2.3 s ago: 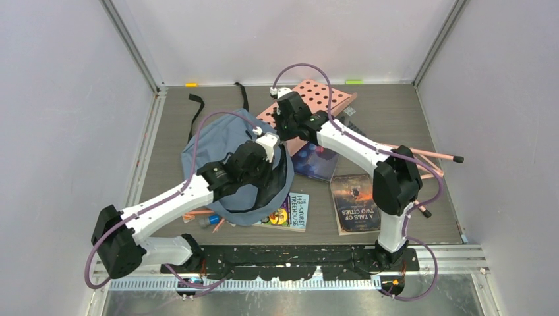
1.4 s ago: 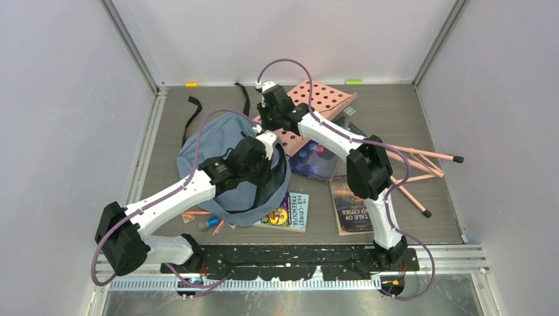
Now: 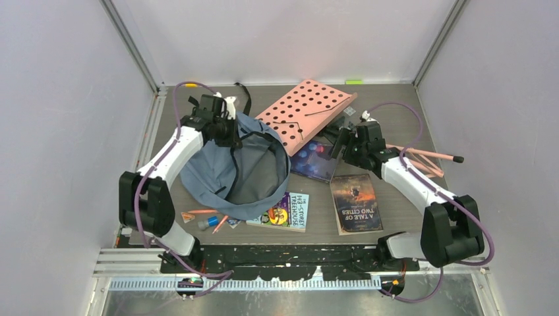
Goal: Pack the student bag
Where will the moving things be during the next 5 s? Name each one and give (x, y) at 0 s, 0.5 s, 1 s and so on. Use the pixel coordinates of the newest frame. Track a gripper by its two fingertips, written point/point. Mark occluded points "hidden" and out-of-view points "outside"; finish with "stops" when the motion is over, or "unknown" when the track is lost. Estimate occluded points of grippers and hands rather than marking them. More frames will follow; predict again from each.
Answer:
blue backpack: (236, 166) (237, 170) (238, 174) (239, 177) (239, 177) (237, 173) (236, 171) (236, 171) (233, 165) (230, 160) (229, 159)
dark blue book: (316, 158) (314, 156) (311, 155) (310, 154) (322, 157) (333, 164) (332, 169) (326, 173) (330, 161) (294, 144) (263, 144)
orange pencil: (225, 218) (227, 223) (228, 227) (230, 231) stops
blue-capped glue stick: (209, 223) (209, 227) (209, 231) (210, 236) stops
robot's left gripper: (240, 145)/(241, 145) (235, 155)/(245, 154) (234, 167)/(248, 164) (239, 168)/(240, 168) (237, 155)/(238, 155) (233, 140)/(234, 140) (232, 139)/(233, 139) (231, 139)/(232, 139) (226, 128)/(227, 128) (223, 123)/(224, 123) (223, 121)/(224, 120)
robot's right gripper: (330, 154)/(349, 161) (324, 159)/(340, 165) (321, 160)/(335, 166) (321, 154)/(322, 154) (339, 153)/(343, 155) (351, 148)/(355, 148) (332, 154)/(336, 153) (326, 160)/(335, 158) (330, 155)/(336, 154) (298, 139)/(303, 140) (265, 137)/(270, 139)

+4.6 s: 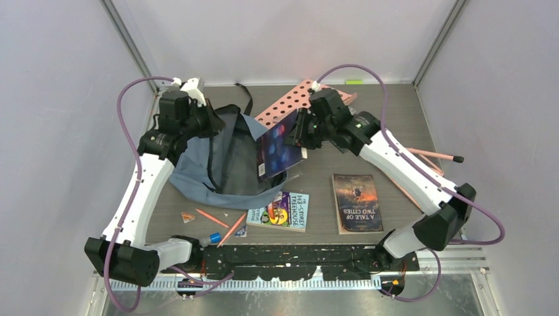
dark blue book: (281, 145) (255, 143) (244, 147) (237, 147) (235, 149) (236, 152) (237, 152) (238, 153) (239, 153) (239, 153) hidden
A Tale of Two Cities book: (356, 203) (356, 203) (356, 203) (356, 203) (356, 203) (356, 203) (356, 203) (357, 203) (358, 203) (353, 201) (333, 194)
robot's left gripper: (224, 123)/(225, 123) (222, 120)/(223, 119) (224, 119)/(225, 119) (224, 118)/(225, 118) (223, 119)/(224, 118) (223, 120)/(223, 119) (223, 125)/(224, 124) (218, 128)/(219, 127) (204, 137)/(207, 136) (189, 143)/(210, 134) (190, 130)/(213, 123)
robot's right gripper: (286, 142)/(290, 144) (261, 140)/(265, 141) (245, 147)/(249, 148) (224, 142)/(229, 143) (225, 152)/(243, 151) (233, 142)/(255, 139) (283, 144)/(310, 139) (327, 187)/(353, 184) (330, 194)/(354, 190) (343, 189)/(344, 189) (337, 181)/(339, 181)

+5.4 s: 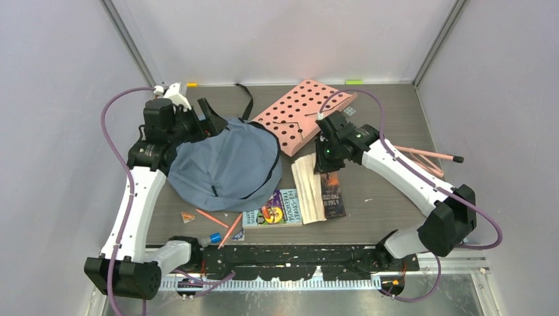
A Tale of Two Cities book: (319, 189) (321, 190) (323, 192) (325, 193) (324, 193) (320, 189) (318, 186) (323, 183) stops
robot's left gripper: (206, 127)/(227, 121) (220, 137)/(238, 130) (262, 151)/(280, 149) (292, 179)/(312, 177) (295, 186)/(314, 183) (299, 184)/(304, 183) (300, 183)/(301, 183) (308, 185)/(309, 185) (309, 159)/(322, 164) (263, 155)/(286, 162) (253, 159)/(275, 164)
robot's right gripper: (317, 173)/(318, 172) (314, 172)/(316, 172) (317, 169)/(339, 170) (335, 184)/(356, 191) (325, 183)/(342, 191) (323, 184)/(335, 191) (324, 182)/(333, 190) (319, 182)/(325, 188) (340, 164)/(346, 166) (336, 163)/(342, 163) (327, 168)/(333, 168)

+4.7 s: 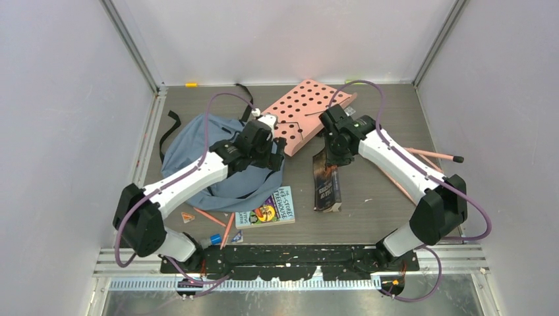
A Tale of Two Cities book: (327, 180) (326, 182) (325, 185) (324, 186) (324, 186) (325, 187) (327, 186) (301, 154) (261, 159) (252, 157) (246, 153)
robot's left gripper: (257, 156)/(281, 162) (256, 159)/(277, 164) (266, 164)/(277, 166) (268, 165)/(277, 167) (270, 170)/(277, 172) (268, 165)/(270, 165) (261, 162)/(262, 162) (233, 133)/(234, 133) (226, 131)/(228, 131) stops
robot's right gripper: (330, 165)/(336, 165) (326, 168)/(332, 168) (325, 168)/(330, 168) (323, 169)/(329, 168) (323, 169)/(329, 168) (324, 171)/(330, 170) (327, 170)/(333, 169) (310, 142)/(316, 143) (268, 144)/(273, 146) (256, 144)/(260, 147) (253, 142)/(257, 145)

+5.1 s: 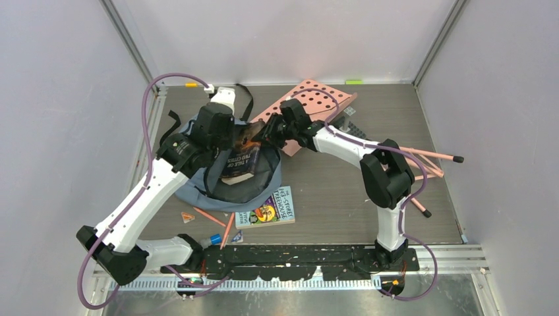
A Tale of Two Cities book: (245, 153) (242, 159) (237, 158) (228, 160) (227, 160) (226, 161) hidden hidden hidden hidden hidden
robot's left gripper: (226, 133)/(227, 133) (228, 133)/(229, 133) (233, 135)/(234, 135) (229, 135)/(230, 135) (227, 135)/(228, 135) (230, 137)/(231, 137) (228, 138)/(229, 138) (228, 154)/(251, 155) (231, 204)/(252, 202) (230, 225)/(246, 222) (236, 227)/(247, 224)
robot's right gripper: (252, 142)/(256, 144) (253, 147)/(257, 149) (242, 151)/(246, 152) (230, 156)/(244, 157) (239, 159)/(247, 160) (227, 162)/(234, 163) (251, 153)/(269, 149) (286, 191)/(305, 188) (286, 199)/(303, 201) (282, 205)/(298, 208) (279, 206)/(294, 209)

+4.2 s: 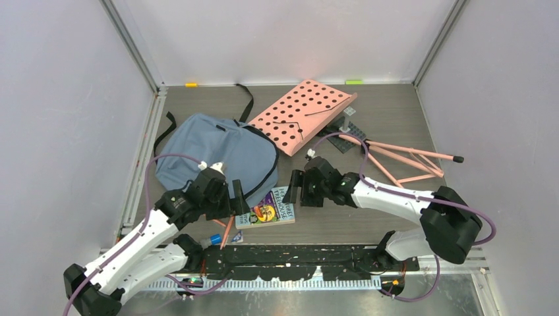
light blue Treehouse book: (265, 208) (267, 207) (269, 207) (272, 207) (282, 192) (292, 177) (291, 171) (277, 177) (273, 170) (269, 153) (272, 138)
robot's left gripper: (227, 213)/(249, 209) (233, 227)/(246, 223) (238, 227)/(248, 225) (246, 227)/(252, 226) (249, 228)/(256, 227) (262, 194)/(280, 196) (267, 150)/(282, 158) (271, 164)/(278, 168) (268, 167)/(270, 167) (258, 139)/(261, 139) (261, 123)/(263, 123)
robot's right gripper: (284, 201)/(301, 204) (281, 205)/(297, 208) (278, 206)/(293, 210) (282, 206)/(294, 208) (292, 202)/(293, 202) (311, 179)/(315, 179) (310, 160)/(314, 158) (292, 162)/(296, 159) (291, 139)/(310, 133) (289, 131)/(302, 131) (284, 130)/(292, 132)

